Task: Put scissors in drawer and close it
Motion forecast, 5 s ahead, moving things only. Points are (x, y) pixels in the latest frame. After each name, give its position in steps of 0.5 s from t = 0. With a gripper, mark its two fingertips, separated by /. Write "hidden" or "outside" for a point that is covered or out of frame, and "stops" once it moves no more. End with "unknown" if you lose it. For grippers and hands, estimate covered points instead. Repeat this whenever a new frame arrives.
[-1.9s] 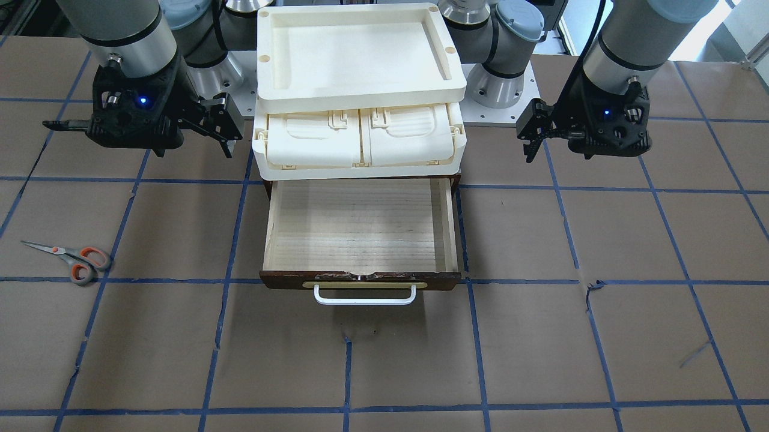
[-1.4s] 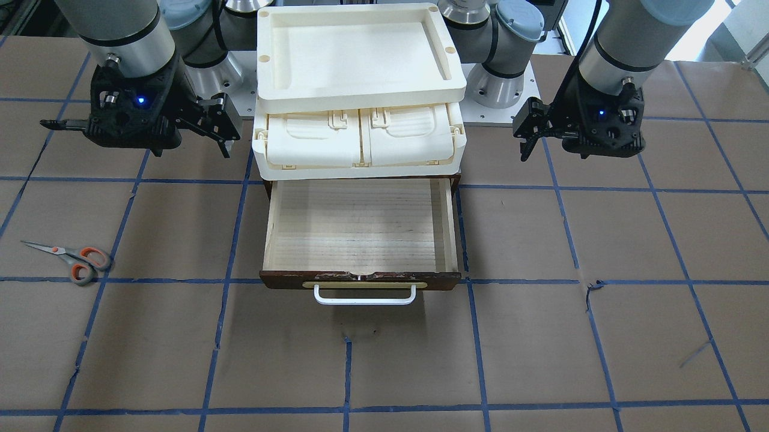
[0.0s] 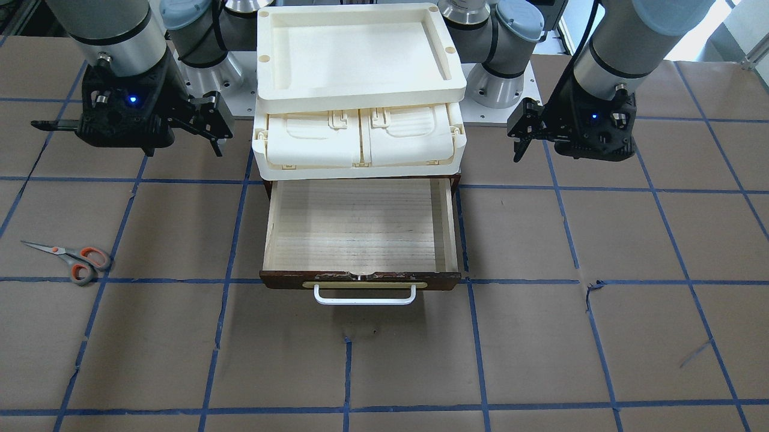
orange-handled scissors: (72, 258) (72, 258) (72, 258) (72, 258) (72, 258) (72, 258) (70, 259) (61, 265) (79, 267) (159, 260) (254, 248)
robot's left gripper: (573, 154)/(519, 149) (569, 157)/(516, 150) (573, 160)/(520, 155) (575, 162)/(520, 159) (568, 164)/(513, 160) (553, 163)/(497, 156) stops
robot's right gripper: (221, 152)/(158, 152) (143, 159)/(78, 171) (85, 177)/(26, 205) (48, 218)/(3, 254) (58, 237)/(28, 274) (76, 241)/(52, 275) (76, 244)/(56, 276) (69, 254)/(58, 271) (50, 266)/(40, 279) (110, 261)/(97, 276) (246, 235)/(235, 248)

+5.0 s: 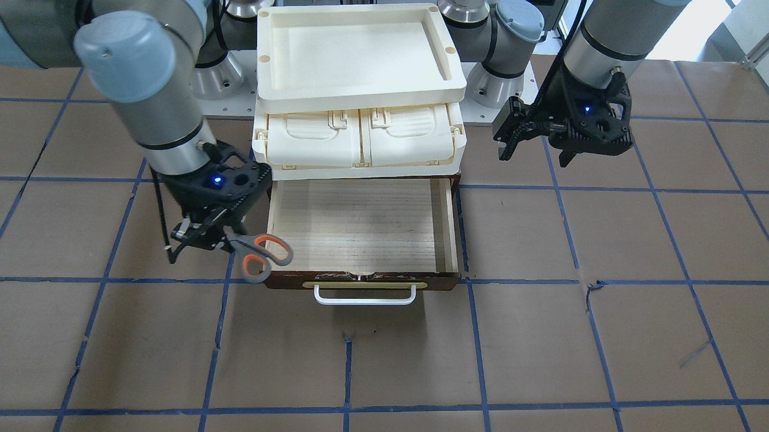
orange-handled scissors: (248, 248) (318, 240) (351, 237) (360, 239) (368, 240) (373, 243) (376, 246) stops
robot's left gripper: (558, 163)/(503, 157) (560, 163)/(505, 157) (563, 163)/(508, 158) (563, 163)/(508, 158) (560, 163)/(505, 158) (564, 163)/(510, 159) (574, 162)/(520, 159) (577, 163)/(523, 159) (612, 178)/(555, 175) (578, 249)/(522, 242) (518, 305)/(467, 299)
robot's right gripper: (236, 237)/(224, 251) (318, 221)/(308, 233) (344, 228)/(337, 241) (349, 233)/(344, 246) (367, 227)/(364, 241) (368, 230)/(366, 243) (369, 235)/(367, 248) (375, 224)/(370, 258) (340, 218)/(316, 262) (241, 184)/(181, 211) (197, 136)/(128, 141)

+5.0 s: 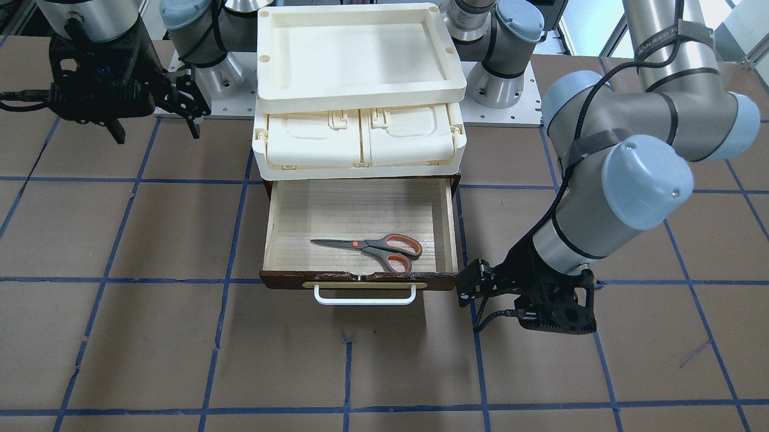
orange-handled scissors: (377, 250) (377, 250) (377, 250) (379, 242) (381, 227) (381, 216) (380, 208) (379, 197) (379, 187) hidden hidden
wooden drawer with white handle: (362, 235) (362, 235) (362, 235) (363, 229) (365, 217) (365, 208) (365, 200) (365, 192) (365, 184) (364, 179) (364, 177)
robot's left gripper: (521, 302)/(469, 297) (506, 317)/(456, 312) (500, 307)/(453, 303) (494, 289)/(449, 287) (492, 259)/(447, 258) (491, 241)/(447, 240) (489, 232)/(445, 231) (486, 219)/(444, 220) (485, 206)/(443, 209) (484, 196)/(442, 200) (482, 187)/(441, 191)

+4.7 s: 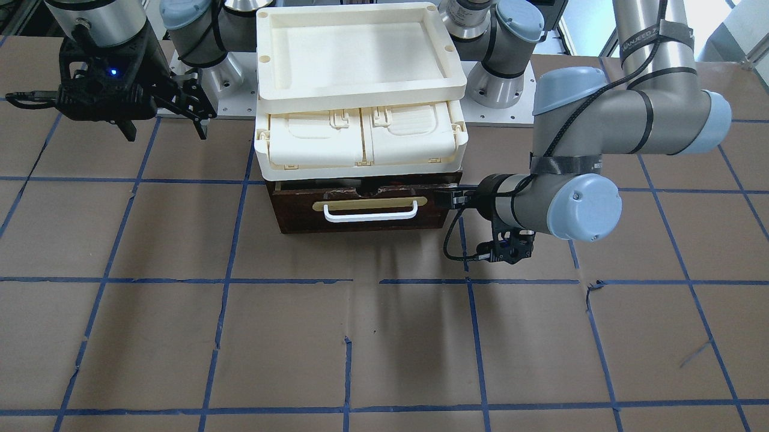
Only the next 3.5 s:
robot's left gripper: (483, 192)/(441, 196) (482, 185)/(440, 190) (484, 190)/(442, 194) (532, 207)/(482, 210) (566, 170)/(510, 174) stops

